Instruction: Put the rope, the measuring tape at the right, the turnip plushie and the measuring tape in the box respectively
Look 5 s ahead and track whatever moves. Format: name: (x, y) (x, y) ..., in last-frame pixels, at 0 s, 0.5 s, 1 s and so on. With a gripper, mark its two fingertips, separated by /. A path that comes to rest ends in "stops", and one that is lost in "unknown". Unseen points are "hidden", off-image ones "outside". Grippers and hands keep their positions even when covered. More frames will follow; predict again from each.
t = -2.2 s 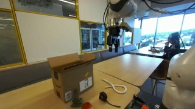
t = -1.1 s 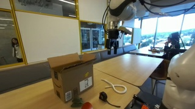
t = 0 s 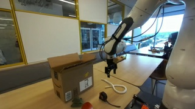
white rope: (115, 87) (115, 87) (115, 87) (115, 87) (115, 87) (115, 87) (115, 87) (114, 84) (110, 75) (106, 66) (100, 60)
gripper: (114, 74)/(109, 77) (116, 76)/(111, 80) (117, 81)/(113, 84) (115, 83)/(111, 86) (115, 85)/(111, 88) (114, 86)/(112, 88) (112, 87)/(112, 88) (111, 85)/(111, 86) (108, 74)/(107, 75) (103, 62)/(102, 62) (96, 51)/(95, 52)

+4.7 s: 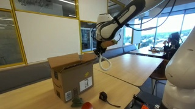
white rope: (104, 62) (96, 59) (88, 55) (81, 53) (77, 62) hidden hidden hidden hidden hidden hidden
gripper: (100, 57)/(99, 57) (91, 46)/(90, 47) (84, 41)/(83, 42) (78, 47)/(77, 47) (77, 56)/(75, 57) (81, 60)/(74, 61) (83, 57)/(75, 59) (87, 51)/(78, 53) (96, 51)/(87, 54) (105, 60)/(96, 64) (106, 73)/(99, 77)

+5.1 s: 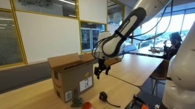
black measuring tape: (104, 97) (104, 97) (104, 97) (104, 97) (104, 97) (104, 95) (101, 83) (97, 68) (90, 58) (84, 52) (82, 55)
gripper: (106, 74)/(98, 78) (107, 83)/(100, 87) (109, 90)/(102, 94) (108, 92)/(101, 96) (106, 96)/(102, 98) (105, 96)/(102, 97) (103, 83)/(100, 85) (99, 67)/(95, 69) (92, 57)/(88, 59) (85, 51)/(81, 53) (82, 53)/(78, 55)

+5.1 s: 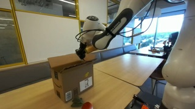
black measuring tape: (82, 56) (81, 64) hidden hidden hidden hidden hidden hidden hidden hidden hidden
gripper: (83, 55)/(79, 57) (84, 65)/(81, 66) (85, 67)/(80, 69) (85, 65)/(78, 68) (86, 56)/(77, 59) (91, 56)/(81, 60) (94, 69)/(85, 74) (97, 81)/(88, 86) (96, 92)/(87, 97) (93, 99)/(83, 105) (92, 105)/outside

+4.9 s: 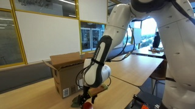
red turnip plushie with green leaves: (83, 105) (83, 105) (82, 104) (82, 100) (80, 89) (73, 72) (67, 59) (69, 57) (72, 55) (74, 53) hidden
gripper: (92, 103)/(82, 108) (91, 108)/outside outside (87, 104)/(85, 105) (83, 89)/(81, 90) (76, 72)/(74, 73) (70, 57)/(67, 58) (72, 49)/(70, 50) (72, 49)/(70, 49) (78, 57)/(76, 58) (80, 64)/(76, 65)

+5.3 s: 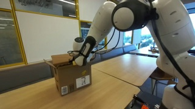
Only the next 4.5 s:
gripper: (79, 64)/(72, 65) (78, 60)/(70, 62) (77, 55)/(69, 57) (75, 60)/(66, 63) (76, 72)/(66, 76) (78, 81)/(67, 87) (77, 96)/(64, 103) outside outside outside

